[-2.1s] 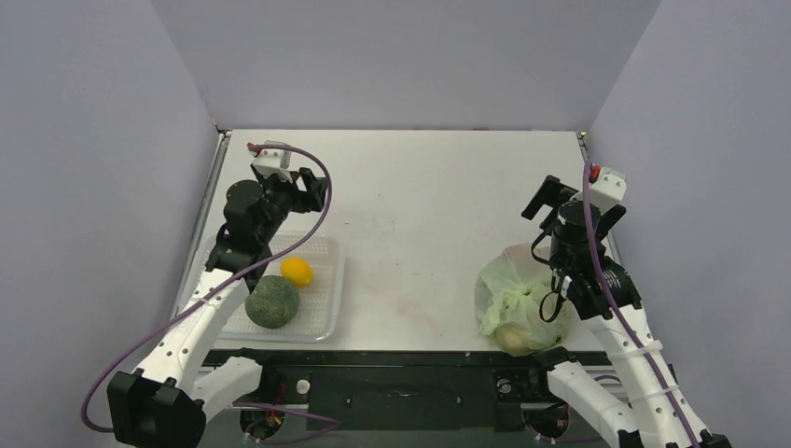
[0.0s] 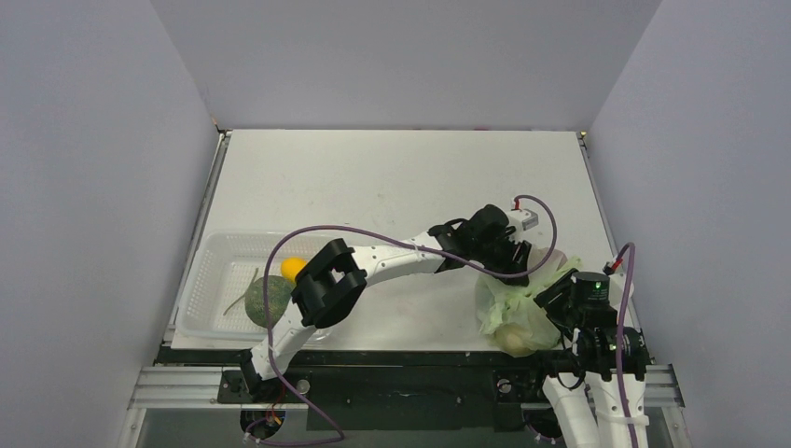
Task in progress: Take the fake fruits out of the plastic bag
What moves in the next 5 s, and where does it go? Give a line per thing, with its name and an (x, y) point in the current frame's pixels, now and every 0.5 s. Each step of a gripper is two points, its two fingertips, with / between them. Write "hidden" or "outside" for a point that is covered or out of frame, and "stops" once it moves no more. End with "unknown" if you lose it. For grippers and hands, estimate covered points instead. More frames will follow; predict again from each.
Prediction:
robot's left gripper: (517, 275)/(526, 281) (525, 275)/(525, 275) (533, 271)/(533, 271) (517, 257)/(517, 257) (526, 266)/(526, 266) (520, 269)/(529, 271) (528, 271)/(528, 271) (520, 267)/(520, 267) (512, 264)/(512, 264) stops
robot's right gripper: (540, 295)/(554, 312) (528, 298)/(546, 317) (539, 304)/(539, 304) (595, 308)/(597, 312) (527, 289)/(550, 307) (531, 290)/(542, 300) (526, 289)/(541, 301) (523, 294)/(537, 307) (543, 297)/(543, 297) (598, 312)/(598, 312) (536, 281)/(564, 307)

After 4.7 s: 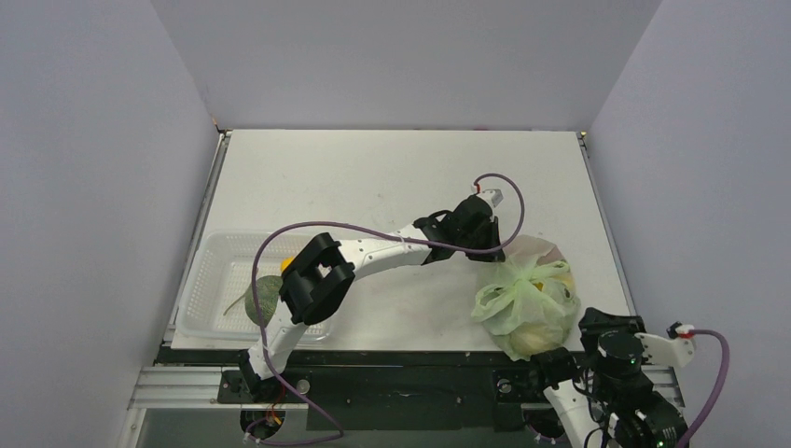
robot's left gripper: (504, 259)/(504, 259) (510, 261)/(510, 261) (509, 262)/(509, 262) (497, 250)/(497, 250) (510, 248)/(520, 255) (539, 254)/(550, 271) (528, 254)/(540, 275) (509, 224)/(509, 224) (531, 237)/(531, 237) (531, 234)/(531, 234) (521, 219)/(521, 219)
robot's right gripper: (588, 307)/(591, 313) (524, 282)/(554, 306) (537, 298)/(538, 298) (585, 304)/(585, 304) (583, 301)/(583, 301) (581, 300)/(581, 300) (580, 300)/(580, 300) (573, 295)/(573, 295) (561, 263)/(591, 283) (531, 270)/(550, 275) (540, 260)/(540, 260)

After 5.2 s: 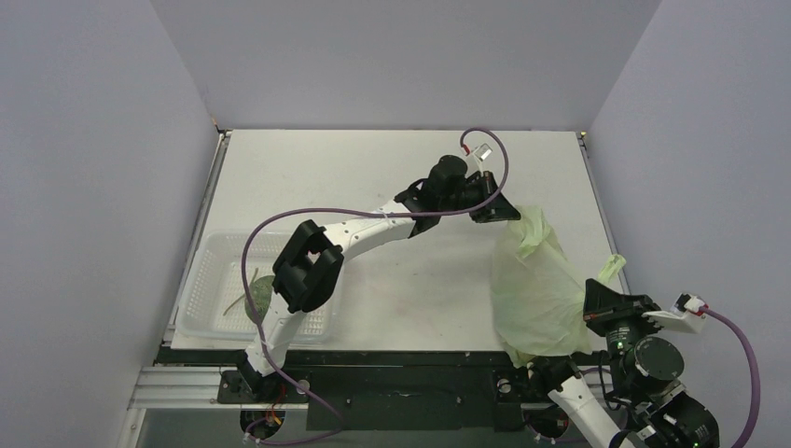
light green plastic bag: (544, 288) (539, 292) (538, 294) (532, 288) (526, 283) (522, 280) stops
robot's left gripper: (518, 215)/(518, 215) (493, 219)/(504, 222) (484, 216)/(515, 234) (537, 255)/(537, 255) (564, 169)/(564, 169) (549, 195)/(549, 195) (527, 179)/(533, 167) (501, 185)/(525, 182) (458, 229)/(484, 232) (490, 257)/(516, 264) (515, 266)/(515, 266)
robot's right gripper: (587, 276)/(587, 276) (578, 277)/(578, 277) (576, 277)/(576, 277) (570, 279)/(570, 279) (518, 298)/(518, 298) (514, 319)/(514, 319) (520, 354)/(527, 343) (570, 307)/(598, 303) (483, 313)/(494, 310) (527, 288)/(551, 289) (537, 286)/(564, 295)

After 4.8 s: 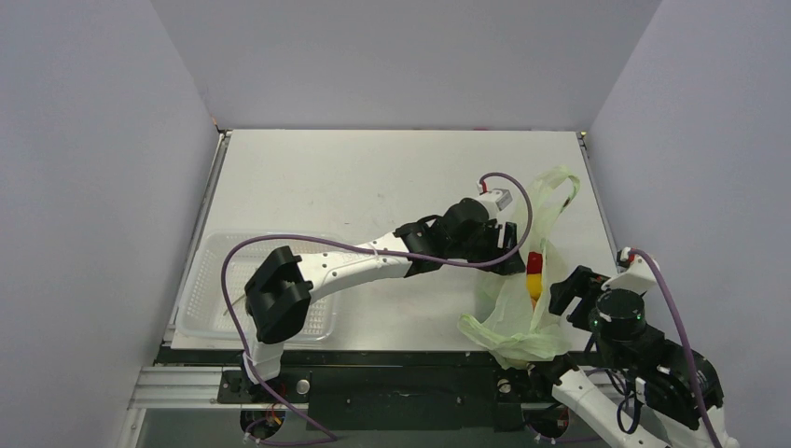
light green plastic bag: (522, 276) (520, 278) (531, 287) (547, 287) (551, 277) (551, 286) (551, 295) stops
robot's left gripper: (505, 263)/(522, 268) (506, 265)/(506, 265) (442, 257)/(442, 257) (440, 259)/(440, 259) (447, 254)/(455, 254) (443, 247)/(459, 252) (459, 256)/(474, 263) (456, 301)/(473, 309) (488, 331)/(506, 343) (515, 338)/(528, 349) (507, 340)/(524, 356)
robot's right gripper: (552, 284)/(580, 293) (534, 288)/(539, 289) (624, 274)/(624, 274) (663, 266)/(663, 266) (624, 250)/(626, 251) (543, 264)/(574, 267) (486, 321)/(489, 321) (484, 298)/(503, 301) (533, 274)/(566, 278) (525, 289)/(560, 289) (524, 288)/(559, 289)

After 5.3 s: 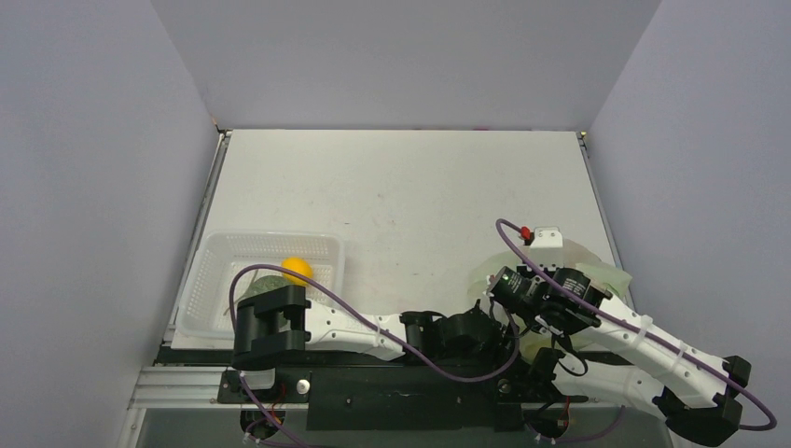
light green plastic bag: (550, 298) (549, 298) (546, 285) (525, 272) (518, 272) (509, 273) (503, 284) stops
small bright green fruit: hidden (512, 286) (523, 287) (497, 275) (493, 275) (489, 275) hidden hidden hidden hidden hidden
round red tomato: hidden (538, 266) (540, 262) (508, 249) (504, 249) stops
robot's left gripper: (504, 341)/(518, 353) (512, 356)/(512, 356) (515, 373)/(515, 373) (507, 364)/(511, 369) (484, 332)/(497, 345) (479, 284)/(493, 295) (504, 291)/(511, 294) (488, 272)/(509, 282) (468, 269)/(494, 283) (477, 275)/(499, 287) (484, 275)/(497, 286)
robot's right gripper: (540, 288)/(543, 288) (556, 225)/(556, 225) (536, 159)/(536, 159) (501, 141)/(505, 142) (526, 220)/(565, 228) (518, 288)/(551, 300) (519, 327)/(519, 327) (516, 323)/(516, 323) (514, 318)/(514, 318) (520, 311)/(520, 311) (521, 306)/(521, 306)

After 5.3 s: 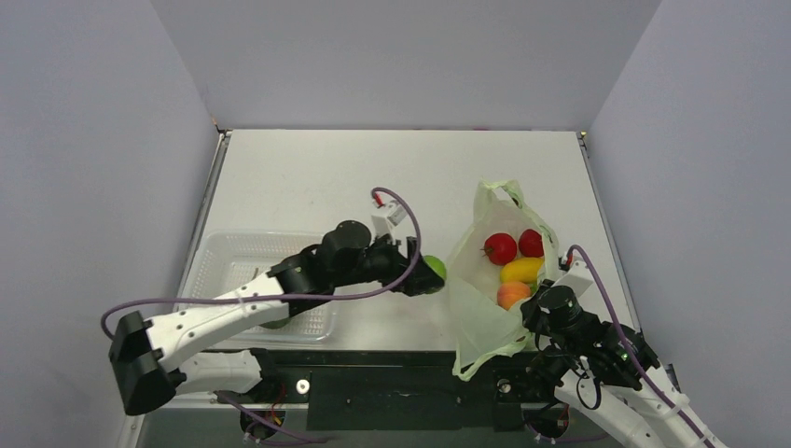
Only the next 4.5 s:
small bright green fruit: (431, 270) hidden hidden (307, 301) (307, 301) (307, 301) hidden hidden (307, 301) (307, 301)
robot's left gripper: (425, 273)/(443, 280) (290, 281)/(317, 274) (288, 294)/(314, 287) (291, 287)/(326, 277) (384, 255)/(403, 257) (508, 270)/(519, 276) (508, 279)/(520, 284) (496, 269)/(515, 275) (499, 262)/(519, 270) (497, 271)/(523, 283)
robot's right gripper: (521, 305)/(521, 305) (521, 304)/(521, 304) (521, 303)/(521, 303) (520, 302)/(520, 302) (520, 303)/(520, 303) (520, 303)/(520, 303) (524, 313)/(524, 313) (526, 326)/(526, 326) stops

